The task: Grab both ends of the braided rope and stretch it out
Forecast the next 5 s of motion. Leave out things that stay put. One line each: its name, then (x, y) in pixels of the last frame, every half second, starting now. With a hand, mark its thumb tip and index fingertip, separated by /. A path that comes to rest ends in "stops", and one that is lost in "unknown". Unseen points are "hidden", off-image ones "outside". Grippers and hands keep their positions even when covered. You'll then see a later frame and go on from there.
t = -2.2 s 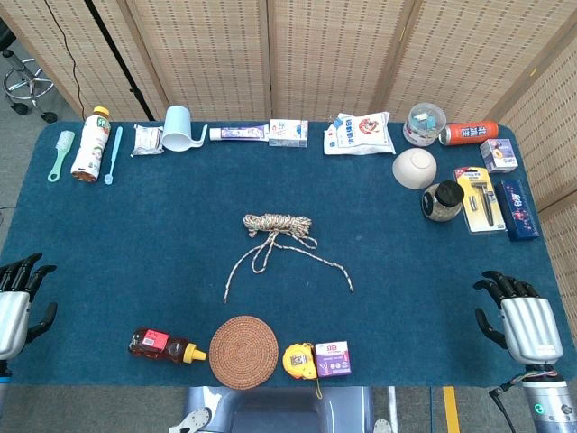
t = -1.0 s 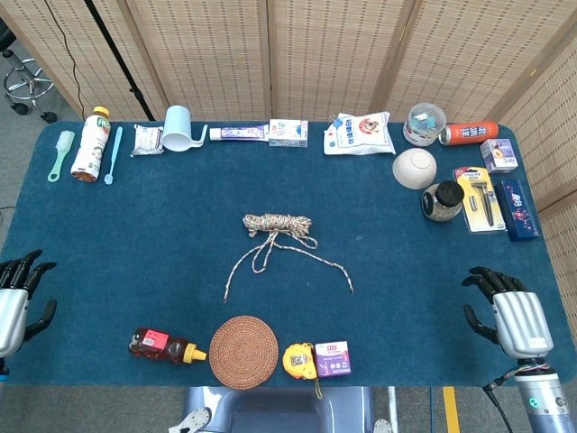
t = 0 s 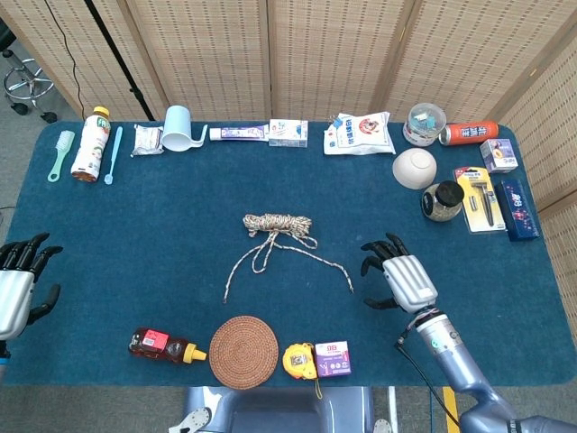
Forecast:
right robot hand: (365, 301)/(363, 274) (348, 294)/(344, 268) (342, 291)/(338, 265) (347, 287)/(345, 263) (357, 282)/(355, 259) (364, 268)/(362, 252) (364, 261)/(361, 251) (364, 265)/(360, 256) stops

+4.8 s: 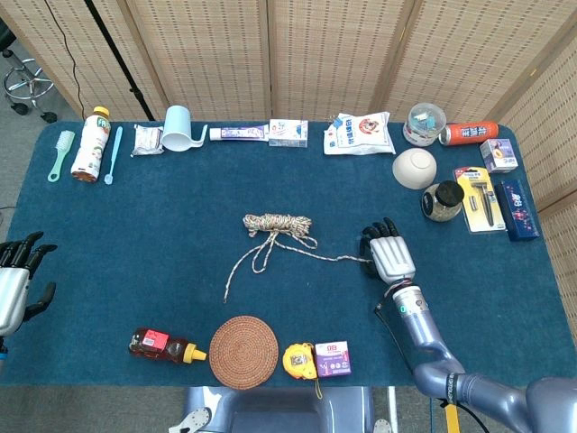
left robot hand: (52, 283)/(56, 247) (51, 285)/(55, 248) (50, 285)/(54, 248) (51, 286)/(54, 248) (54, 283)/(59, 247) (83, 282)/(94, 248) (151, 283)/(172, 261) (187, 289)/(204, 275) (205, 291)/(222, 278) (210, 294)/(227, 280) (217, 296)/(232, 283)
right robot hand: (364, 263)/(362, 254) (366, 264)/(364, 256) (366, 263)/(364, 256) (365, 262)/(363, 256) (364, 263)/(363, 257) (363, 263)/(363, 258) (368, 267)/(366, 262) (372, 268)/(371, 262) (375, 268)/(374, 262) (377, 268)/(376, 262) (379, 268)/(379, 262)

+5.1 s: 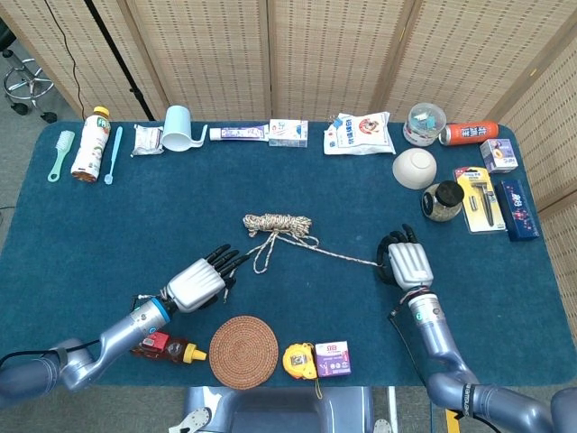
left robot hand: (218, 297)/(234, 283) (220, 296)/(234, 284) (227, 293)/(238, 284) (233, 290)/(241, 285) (234, 290)/(240, 286) (233, 289)/(239, 286) (231, 288)/(237, 285) (230, 287)/(236, 285) (228, 286)/(233, 283) (216, 281)/(221, 277) (194, 271)/(199, 266)

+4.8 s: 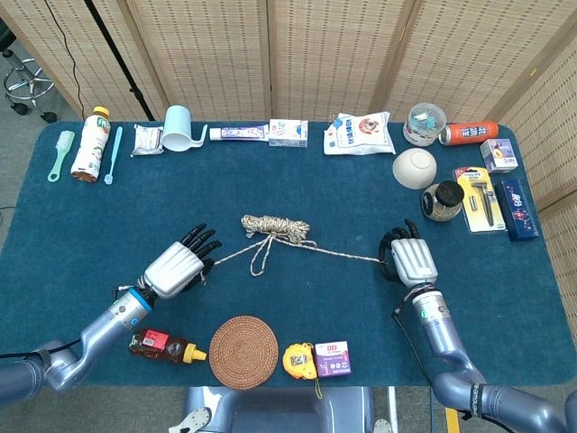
braided rope: (279, 240) (273, 250) (269, 256) (268, 258) (268, 257) (266, 256) (259, 257) (250, 257) (241, 255) (230, 253) (231, 250)
left robot hand: (202, 274)/(207, 270) (182, 266)/(187, 260) (162, 258)/(166, 252) (143, 255)/(146, 249) (115, 252)/(119, 245) (77, 245)/(81, 238) (57, 245)/(61, 238) (40, 246)/(44, 240) (25, 244)/(28, 238) (5, 243)/(9, 236) (0, 244)/(3, 237)
right robot hand: (381, 264)/(381, 259) (391, 261)/(390, 255) (400, 257)/(400, 251) (407, 255)/(408, 249) (417, 253)/(418, 247) (434, 250)/(435, 245) (442, 250)/(443, 244) (449, 250)/(450, 243) (457, 248)/(458, 242) (470, 247)/(471, 242) (481, 245)/(482, 239)

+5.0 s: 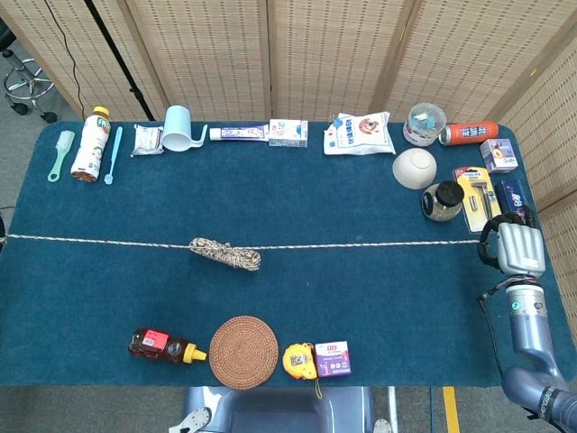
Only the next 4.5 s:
braided rope: (231, 250) (230, 250) (233, 251) (236, 250) (238, 251) (242, 251) (247, 249) stops
left robot hand: (0, 244)/(3, 237) outside (14, 235)/(18, 228) (84, 223)/(89, 217) (139, 226)/(144, 220) (179, 234)/(184, 226) (189, 246)/(215, 197) (148, 248)/(166, 192) (78, 273)/(82, 224) (46, 309)/(44, 261)
right robot hand: (481, 245)/(482, 239) (485, 246)/(487, 240) (469, 242)/(471, 235) (426, 239)/(428, 233) (388, 242)/(387, 236) (360, 245)/(359, 239) (359, 251)/(350, 206) (392, 240)/(385, 209) (445, 253)/(441, 232) (482, 278)/(480, 260)

